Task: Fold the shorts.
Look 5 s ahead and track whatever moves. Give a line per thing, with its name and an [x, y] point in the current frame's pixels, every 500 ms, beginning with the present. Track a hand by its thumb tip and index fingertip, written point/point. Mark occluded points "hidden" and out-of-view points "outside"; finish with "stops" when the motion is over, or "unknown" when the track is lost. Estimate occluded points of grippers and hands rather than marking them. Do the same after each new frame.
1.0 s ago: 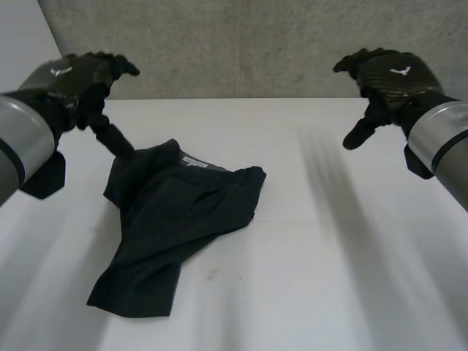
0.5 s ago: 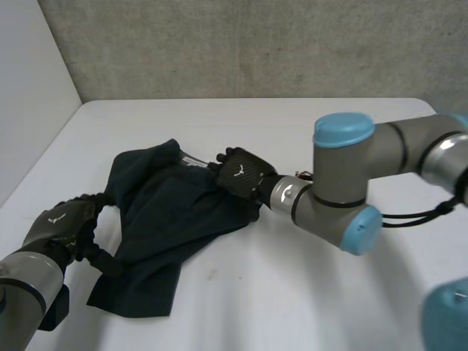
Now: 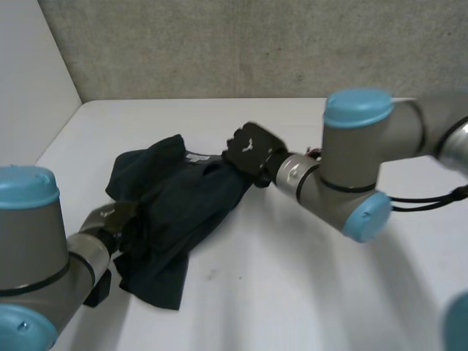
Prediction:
dark green shorts: [175, 207] [216, 116] [230, 89] [226, 140] [244, 178] [254, 194] [249, 205] [242, 220] [234, 235] [230, 224] [228, 196]
left robot hand: [140, 251]/[143, 214] [64, 53]/[76, 29] outside [162, 129]/[164, 99] [164, 182]/[169, 147] [165, 218]/[173, 185] [164, 217]/[173, 185] [162, 205]/[172, 172] [161, 193]/[171, 158] [159, 184]/[168, 149] [157, 176]/[165, 143]
right robot hand: [238, 172]/[224, 156] [309, 59]/[284, 29] outside [294, 183]/[281, 162] [334, 213]/[312, 163] [332, 225]/[312, 185] [320, 225]/[303, 196] [326, 226]/[305, 192] [332, 228]/[307, 188] [329, 217]/[305, 179] [320, 199]/[300, 167]

